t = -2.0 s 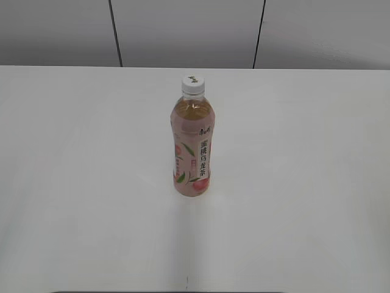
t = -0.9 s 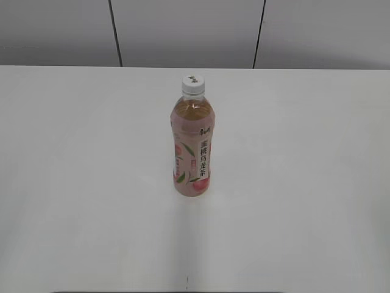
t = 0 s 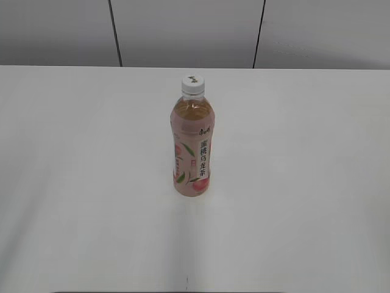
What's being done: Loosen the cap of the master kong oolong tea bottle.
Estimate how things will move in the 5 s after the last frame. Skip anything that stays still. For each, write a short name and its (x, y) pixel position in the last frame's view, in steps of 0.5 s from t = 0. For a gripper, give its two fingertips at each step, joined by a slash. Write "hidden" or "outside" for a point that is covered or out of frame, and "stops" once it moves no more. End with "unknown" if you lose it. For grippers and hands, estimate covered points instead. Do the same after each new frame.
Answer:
pink oolong tea bottle: (192, 140) (192, 140) (192, 140) (192, 140) (192, 140) (192, 140) (192, 140) (192, 140) (192, 140) (189, 142) (184, 138)
robot's left gripper: outside outside outside (19, 91)/(52, 112) (109, 130)/(131, 149) (142, 159)/(162, 179) (179, 126)/(199, 150) (191, 115)/(211, 135) (195, 121)/(209, 138) (192, 122)/(205, 142) (190, 112)/(203, 134)
robot's right gripper: outside outside outside outside outside outside outside outside outside (306, 51)/(329, 49) (247, 50)/(271, 56)

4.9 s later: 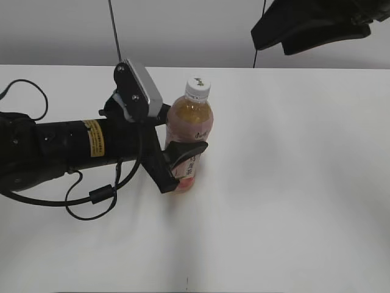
pink oolong tea bottle: (186, 139) (180, 132) (179, 125) (178, 126) (177, 127) (178, 127) (176, 128) (175, 129) stops
robot's left gripper: (191, 118)/(204, 139) (184, 118)/(197, 140) (185, 109)/(197, 132) (185, 110)/(196, 133) (185, 110)/(196, 133) (186, 110)/(197, 133) (184, 111)/(195, 135) stops
robot's right gripper: (254, 44)/(278, 47) (232, 47)/(258, 57) (203, 63)/(229, 75) (196, 68)/(222, 81) (191, 68)/(217, 84) (186, 70)/(211, 87) (193, 74)/(219, 90) (189, 75)/(213, 91) (185, 78)/(209, 93) (192, 85)/(209, 95) (192, 87)/(210, 93)

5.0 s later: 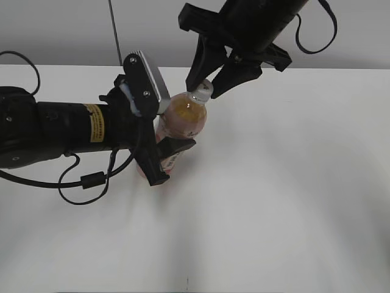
pink oolong tea bottle: (174, 130) (173, 129) (173, 128) (174, 126) (181, 120) (189, 114) (188, 112) (182, 111) (177, 114) (181, 126) (182, 126)
white bottle cap: (201, 89) (199, 87) (198, 84) (196, 80) (202, 72) (211, 60) (232, 39) (269, 75) (278, 133) (276, 149) (276, 155)
robot's left gripper: (183, 113)/(193, 137) (183, 112)/(193, 136) (183, 111)/(194, 134) (182, 109)/(193, 132) (193, 95)/(205, 119) (194, 95)/(206, 119) (194, 95)/(207, 117) (183, 89)/(200, 105) (177, 100)/(195, 113) (182, 108)/(199, 119) (182, 108)/(200, 120)
robot's right gripper: (192, 87)/(210, 92) (197, 91)/(204, 82) (204, 93)/(194, 77) (204, 86)/(187, 77) (209, 67)/(190, 57) (219, 65)/(201, 52) (244, 35)/(235, 16) (268, 99)/(275, 93) (276, 140)/(286, 135) (272, 156)/(282, 151) (266, 162)/(284, 154)

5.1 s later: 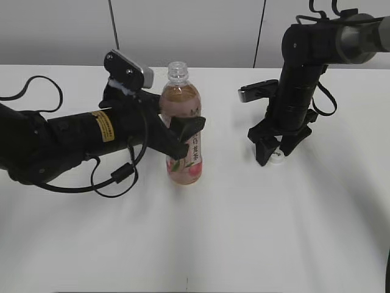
robot's left gripper: (182, 105)/(201, 119) (178, 105)/(201, 123) (140, 115)/(164, 129) (72, 93)/(104, 104) (7, 120)/(42, 133) outside outside stops
robot's right gripper: (265, 162)/(284, 153) (268, 157)/(288, 149) (274, 141)/(297, 134) (305, 127)/(335, 120) (361, 153)/outside outside outside stops

